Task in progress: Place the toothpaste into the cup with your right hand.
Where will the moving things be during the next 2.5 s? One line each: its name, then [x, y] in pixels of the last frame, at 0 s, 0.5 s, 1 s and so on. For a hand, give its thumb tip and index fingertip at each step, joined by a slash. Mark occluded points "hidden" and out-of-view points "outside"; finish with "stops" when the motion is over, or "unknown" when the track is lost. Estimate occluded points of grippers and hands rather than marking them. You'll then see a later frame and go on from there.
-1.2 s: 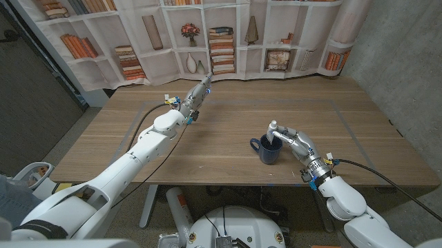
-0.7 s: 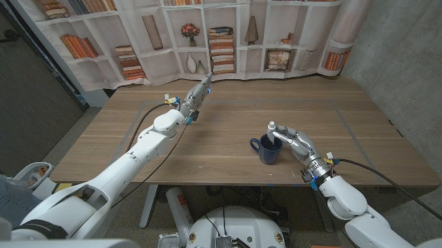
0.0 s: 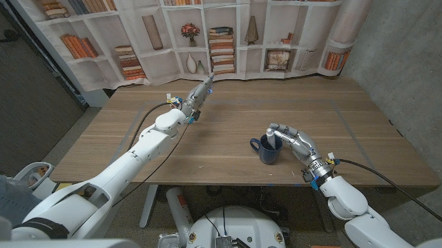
small white toothpaste tube: [271, 139] [270, 147] stops
right robot hand: [275, 132]/[270, 125] [275, 132]/[271, 125] [275, 131]/[271, 124] [275, 129]/[270, 122] [274, 126]/[270, 119] [275, 120]/[270, 113]

